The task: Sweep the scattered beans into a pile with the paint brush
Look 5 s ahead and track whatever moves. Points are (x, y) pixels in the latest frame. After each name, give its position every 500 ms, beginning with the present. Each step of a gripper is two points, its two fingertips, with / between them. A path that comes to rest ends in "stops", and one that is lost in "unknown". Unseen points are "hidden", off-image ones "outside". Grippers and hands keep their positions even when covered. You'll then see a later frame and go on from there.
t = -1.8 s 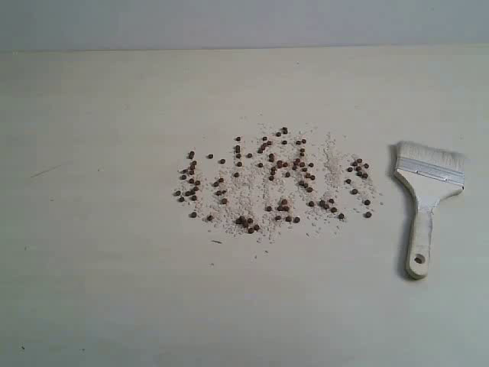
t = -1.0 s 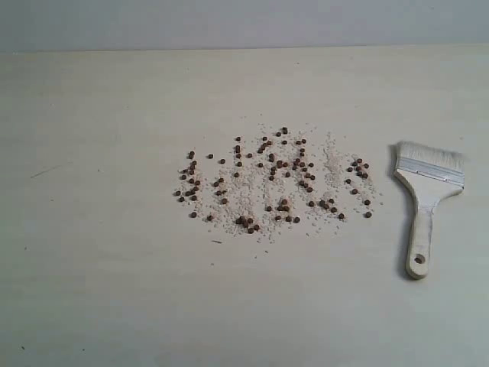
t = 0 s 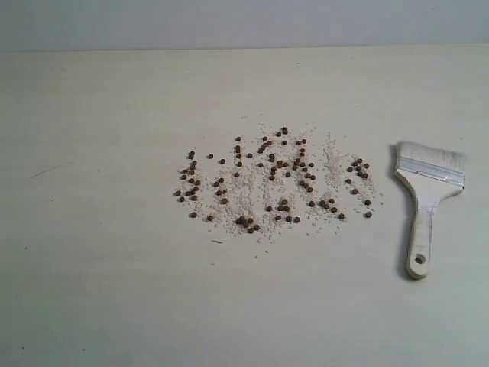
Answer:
white paint brush: (428, 200) (428, 200) (428, 200) (428, 200) (434, 201) (439, 201) (439, 201) (440, 200) (442, 200) (441, 183) (437, 150)
right gripper: outside outside (419, 189)/(450, 196) (409, 205)/(442, 213) (419, 211)/(452, 215) (427, 210)/(458, 211) (428, 209)/(457, 211) (430, 209)/(457, 210) (432, 211)/(459, 211) (439, 198)/(461, 195) (446, 167)/(463, 161)

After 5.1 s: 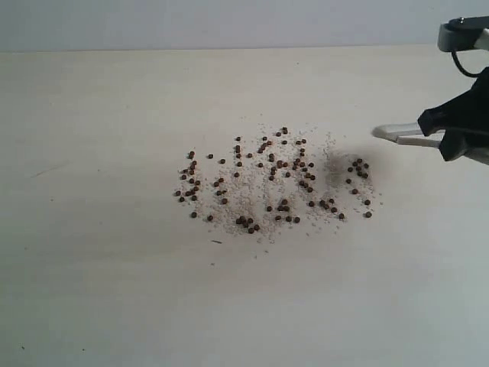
white paint brush: (436, 142) (413, 99) (407, 99) (399, 102) (389, 106) (378, 111) (364, 113) (337, 102) (309, 92) (290, 78) (286, 82)
left gripper: outside outside outside outside outside outside (120, 53)/(123, 68) (152, 68)/(155, 89) (185, 84)/(188, 110) (201, 75)/(203, 101) (215, 69)/(218, 97)
right gripper: (446, 160)/(463, 153) (422, 117)/(446, 113) (416, 118)/(441, 113) (408, 119)/(432, 115) (395, 122)/(418, 118) (379, 124)/(400, 122) (361, 124)/(381, 122) (335, 113)/(354, 111) (309, 102)/(327, 99) (292, 89)/(309, 87) (288, 94)/(304, 91)

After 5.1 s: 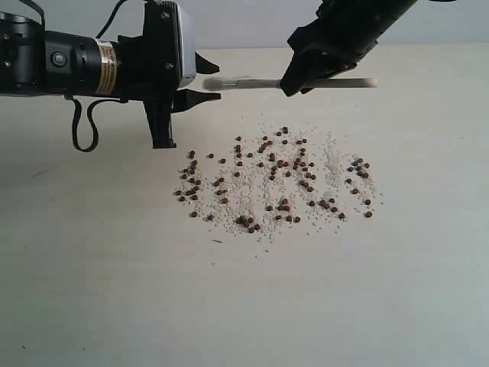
white paint brush: (286, 84) (286, 84) (286, 85) (286, 85) (286, 84) (287, 78) (290, 84) (250, 62) (187, 35) (172, 33) (160, 33)
left gripper: (219, 69)/(221, 96) (229, 62)/(232, 98) (239, 54)/(242, 99) (252, 58)/(255, 104) (256, 75)/(257, 96) (258, 74)/(259, 88) (262, 80)/(263, 95) (230, 65)/(233, 77) (180, 46)/(181, 53) (164, 44)/(166, 51) (153, 44)/(155, 50)
right gripper: (288, 96)/(304, 93) (288, 96)/(304, 93) (288, 96)/(304, 94) (288, 96)/(304, 94) (288, 95)/(304, 93) (290, 89)/(306, 86) (283, 52)/(303, 49) (284, 23)/(308, 20) outside outside outside

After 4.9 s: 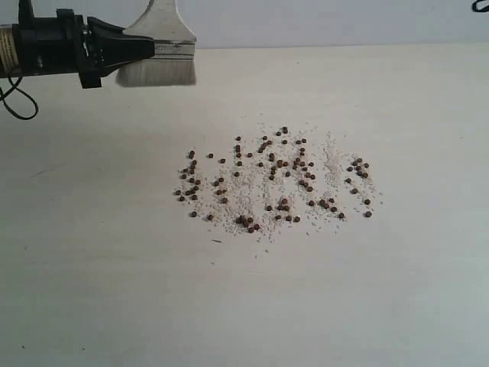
white paint brush: (160, 32) (162, 38) (166, 52) (167, 53) (164, 48) (165, 44) (164, 42) (172, 40) (183, 38) (193, 37) (189, 38)
left gripper: (152, 43)/(154, 50) (155, 50)/(157, 57) (156, 67)/(158, 74) (156, 67)/(159, 74) (155, 63)/(157, 70) (156, 60)/(158, 68) (155, 58)/(157, 65) (158, 51)/(160, 61) (162, 43)/(165, 57) (168, 44)/(171, 58) (164, 43)/(167, 58)
right gripper: outside (238, 0)/(238, 0) (195, 1)/(195, 0) (189, 0)/(189, 0) (178, 0)/(178, 0) (165, 0)/(165, 0) (161, 0)/(161, 0) outside outside outside outside

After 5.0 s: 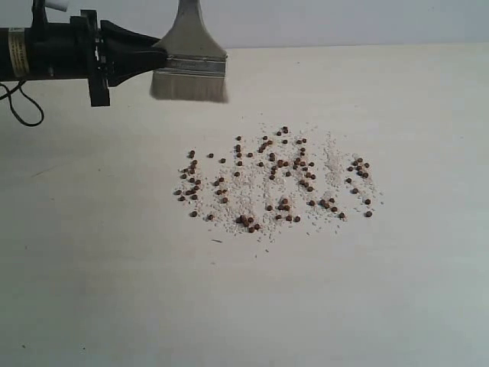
white paint brush: (189, 38) (199, 30) (198, 31) (198, 26) (209, 26) (245, 30) (325, 26) (404, 66) (431, 119) (487, 126) hidden
left gripper: (164, 43)/(167, 58) (157, 47)/(163, 71) (177, 56)/(179, 73) (173, 65)/(174, 81) (148, 62)/(151, 77) (139, 59)/(142, 75) (113, 58)/(114, 69) (81, 50)/(83, 59) (57, 109)/(63, 122) (18, 138)/(32, 155) (21, 144)/(36, 162)
right gripper: outside outside outside outside outside outside outside (413, 0)/(416, 0) (419, 20)/(423, 9) outside outside

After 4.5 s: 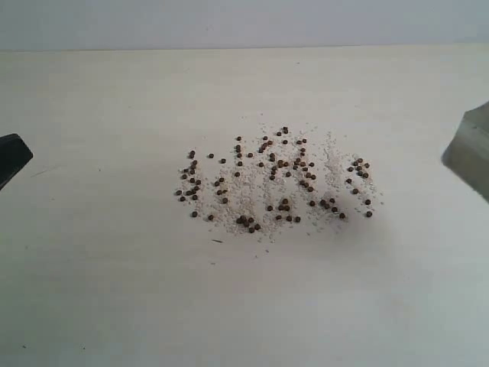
white paint brush: (487, 126) hidden hidden hidden hidden (338, 84) (237, 121) (201, 146) (241, 144) (226, 134) (210, 147)
brown beans and white grains: (275, 183) (275, 183) (275, 183) (275, 183) (275, 183) (275, 183) (275, 183) (278, 183) (283, 183) stops
left gripper: (18, 138)/(32, 155) (21, 144)/(36, 162) (25, 150)/(40, 169) (28, 155)/(43, 175) stops
right gripper: outside outside outside outside outside (374, 24)/(380, 17) (256, 82)/(263, 74) (206, 117)/(214, 113) (237, 111)/(248, 111) (226, 98)/(236, 95) (217, 111)/(228, 107)

